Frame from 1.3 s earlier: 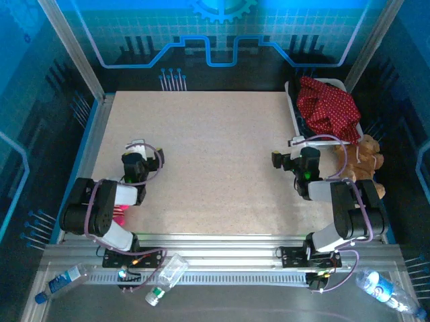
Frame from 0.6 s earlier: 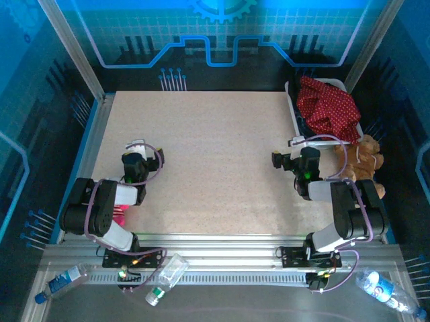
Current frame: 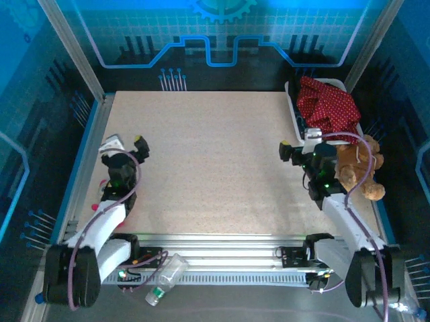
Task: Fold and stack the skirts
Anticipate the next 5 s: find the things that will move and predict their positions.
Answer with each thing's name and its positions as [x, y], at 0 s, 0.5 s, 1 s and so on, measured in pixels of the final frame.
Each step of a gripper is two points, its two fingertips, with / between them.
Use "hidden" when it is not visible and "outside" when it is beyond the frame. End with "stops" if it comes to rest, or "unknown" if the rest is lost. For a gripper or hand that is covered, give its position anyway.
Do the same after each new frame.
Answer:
red polka-dot skirt: [327, 109] [326, 109] [324, 108] [311, 114] [250, 141] [227, 156] [229, 160] [230, 158] [238, 148] [235, 136] [227, 136]
robot's left gripper: [114, 149]/[137, 138] [117, 176]/[127, 154] [122, 173]/[134, 154] [143, 147]/[158, 132] [149, 131]/[164, 118] [174, 144]/[194, 138] [182, 140]/[199, 144] [200, 138]/[208, 144] [190, 113]/[190, 113] [181, 95]/[182, 95] [168, 87]/[168, 87]
robot's right gripper: [285, 142]/[310, 140] [327, 107]/[351, 118] [321, 104]/[330, 107] [309, 88]/[309, 89] [239, 107]/[240, 107] [240, 150]/[259, 147] [247, 162]/[261, 161] [248, 168]/[255, 167] [266, 126]/[266, 125] [270, 115]/[271, 115] [274, 117]/[274, 116]

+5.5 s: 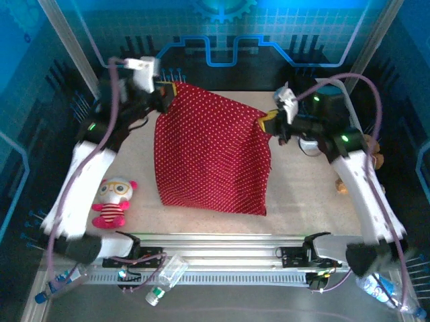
red polka-dot skirt: [212, 152] [205, 172] [205, 174] [205, 174] [206, 172] [207, 168] [208, 163] [208, 157] [207, 150] [206, 148] [209, 145]
robot's left gripper: [173, 86]/[174, 86] [164, 114]/[185, 108] [155, 152]/[175, 141] [147, 142]/[164, 131] [153, 140]/[167, 131] [159, 133]/[168, 128] [165, 127]/[165, 127] [155, 94]/[156, 94] [163, 90]/[165, 88] [156, 123]/[172, 109] [175, 177]/[190, 162]
robot's right gripper: [260, 121]/[260, 120] [254, 122]/[274, 123] [254, 140]/[273, 147] [244, 140]/[255, 143] [245, 140]/[250, 141] [246, 139]/[246, 139] [246, 133]/[246, 133] [255, 121]/[256, 121] [251, 108]/[253, 109] [247, 124]/[265, 129] [227, 155]/[244, 163]

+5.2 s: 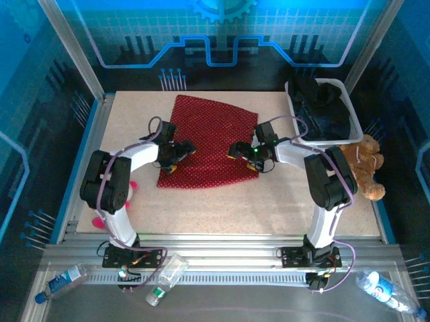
red polka-dot skirt: [210, 143] [216, 142] [216, 142] [216, 142] [216, 142] [215, 140] [215, 136] [214, 132] stops
robot's left gripper: [176, 167]/[192, 153] [161, 167]/[179, 154] [162, 182]/[170, 170] [164, 181]/[170, 173] [165, 180]/[168, 175] [163, 174]/[164, 174] [165, 114]/[165, 114] [176, 106]/[176, 105] [181, 98]/[182, 98] [178, 112]/[194, 101] [190, 132]/[205, 120]
robot's right gripper: [230, 156]/[247, 166] [244, 153]/[261, 166] [253, 169]/[268, 183] [252, 170]/[264, 183] [250, 175]/[257, 182] [257, 179]/[258, 179] [261, 138]/[261, 138] [263, 128]/[264, 129] [260, 122]/[261, 122] [249, 117]/[265, 129] [234, 131]/[250, 142]

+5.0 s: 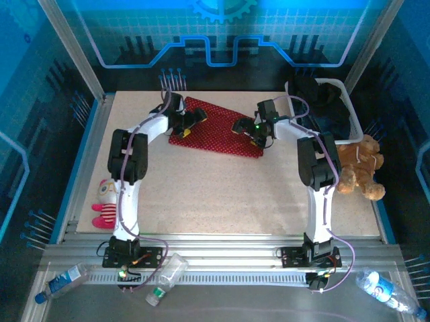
red polka-dot skirt: [216, 130] [216, 144] [216, 144] [217, 142] [218, 144] [218, 144] [218, 144] [218, 144] [218, 144] [220, 144] [221, 143]
robot's left gripper: [190, 132]/[204, 121] [184, 151]/[199, 139] [198, 117]/[211, 105] [195, 119]/[208, 106] [189, 128]/[202, 114] [213, 155]/[226, 141] [208, 156]/[224, 144] [206, 151]/[221, 143] [211, 158]/[218, 155] [216, 165]/[222, 163] [173, 143]/[182, 137]
robot's right gripper: [234, 131]/[250, 142] [235, 141]/[252, 150] [229, 120]/[245, 131] [235, 120]/[251, 130] [244, 129]/[261, 138] [238, 141]/[253, 153] [257, 147]/[271, 161] [255, 159]/[264, 175] [251, 157]/[258, 172] [258, 161]/[259, 162] [265, 150]/[266, 150]

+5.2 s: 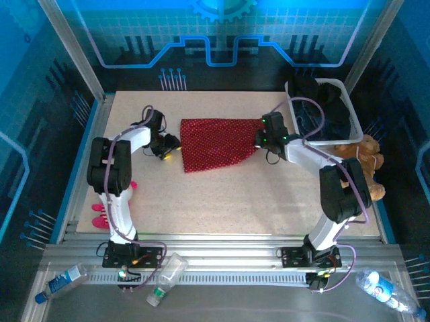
red polka-dot skirt: [222, 142] [206, 143] [204, 145] [201, 146] [200, 146] [200, 146] [200, 147] [203, 155] [206, 160] stops
robot's left gripper: [171, 155]/[179, 149] [181, 152]/[184, 149] [182, 153]/[182, 153] [181, 153]/[181, 153] [171, 154]/[175, 151] [168, 150]/[173, 146] [193, 151]/[198, 147] [193, 149]/[199, 145] [188, 143]/[205, 134] [183, 154]/[198, 140] [184, 167]/[197, 151]
robot's right gripper: [261, 138]/[261, 138] [207, 144]/[207, 144] [202, 149]/[202, 148] [191, 156]/[191, 156] [192, 171]/[193, 162] [207, 124]/[208, 124] [212, 137]/[212, 137] [218, 161]/[218, 161] [216, 159]/[223, 162] [214, 143]/[225, 142] [215, 144]/[217, 144]

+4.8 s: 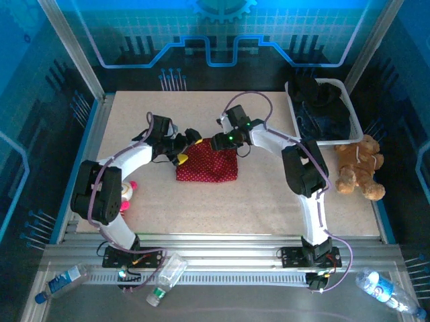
robot's left gripper: [187, 157]/[200, 141] [183, 168]/[196, 153] [183, 168]/[196, 152] [184, 165]/[197, 150] [185, 155]/[198, 140] [189, 149]/[203, 134] [189, 145]/[203, 130] [191, 162]/[203, 146] [188, 166]/[201, 151] [169, 153]/[186, 145] [176, 160]/[187, 155]
robot's right gripper: [213, 147]/[223, 145] [216, 140]/[217, 140] [214, 147]/[216, 146] [213, 137]/[214, 137] [223, 142]/[228, 142] [225, 163]/[225, 163] [221, 151]/[223, 151] [211, 141]/[212, 141] [212, 144]/[216, 145] [206, 144]/[225, 149] [208, 149]/[226, 155]

